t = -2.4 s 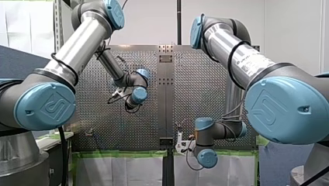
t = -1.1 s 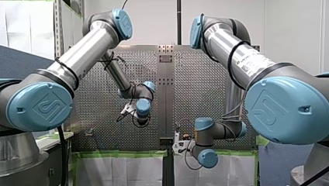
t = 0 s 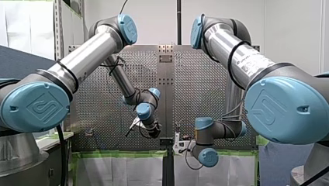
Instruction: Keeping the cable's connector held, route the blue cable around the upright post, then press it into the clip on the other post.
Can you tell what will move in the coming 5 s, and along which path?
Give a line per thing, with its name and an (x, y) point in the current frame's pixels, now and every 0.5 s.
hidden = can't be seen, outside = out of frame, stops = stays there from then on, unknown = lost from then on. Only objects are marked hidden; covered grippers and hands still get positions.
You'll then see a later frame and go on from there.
blue cable with connector: (140, 147) (140, 147) (140, 147) (140, 147) (140, 147) (142, 146) (144, 145) (145, 144) stops
robot's left gripper: (157, 135) (164, 137) (164, 135) (164, 133) (163, 132) (169, 129) (170, 127) (169, 132) (169, 137) (167, 137) (165, 136)
robot's right gripper: (188, 141) (188, 141) (188, 141) (188, 141) (189, 140) (195, 138) stops

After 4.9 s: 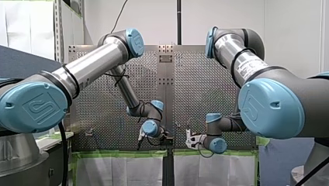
robot's left gripper: (165, 137) (168, 130) (167, 129) (169, 127) (173, 132) (176, 133) (176, 133) (176, 131) (175, 131) (175, 131) (170, 132)
robot's right gripper: (196, 138) (198, 134) (200, 133) (200, 133) (200, 134) (200, 134) (200, 134) (199, 134) (199, 134) (199, 140) (199, 144)

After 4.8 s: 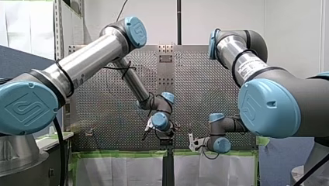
robot's left gripper: (173, 132) (166, 135) (167, 137) (167, 137) (166, 136) (166, 137) (167, 142) (165, 145) (163, 150) (161, 156) (160, 155)
robot's right gripper: (199, 143) (199, 145) (196, 145) (194, 144) (193, 143) (192, 143) (191, 143) stops

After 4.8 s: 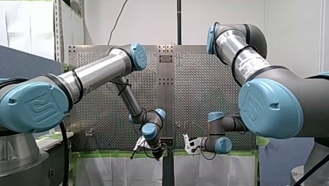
blue cable with connector: (147, 143) (147, 143) (147, 143) (148, 142) (149, 141) (150, 140) stops
robot's left gripper: (161, 155) (160, 155) (161, 155) (166, 141) (167, 138) (173, 135) (176, 133) (176, 133) (174, 130) (171, 130) (169, 130)
robot's right gripper: (190, 143) (189, 143) (189, 143) (192, 142) (197, 137) (200, 135) (201, 135) (203, 128) stops

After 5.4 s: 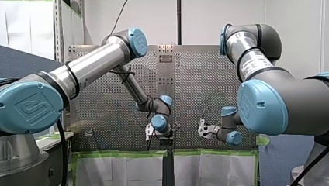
robot's left gripper: (171, 134) (173, 130) (173, 123) (173, 131) (172, 130) (172, 129) (169, 128) (168, 128) (167, 128) (168, 129) (170, 130)
robot's right gripper: (202, 127) (202, 127) (202, 127) (202, 126) (202, 124) (202, 122) (205, 120) (205, 124) stops

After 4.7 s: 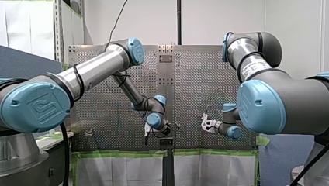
robot's left gripper: (169, 131) (169, 127) (170, 128) (174, 130) (175, 129) (175, 127) (177, 116) (170, 107) (162, 103) (156, 100) (156, 100)

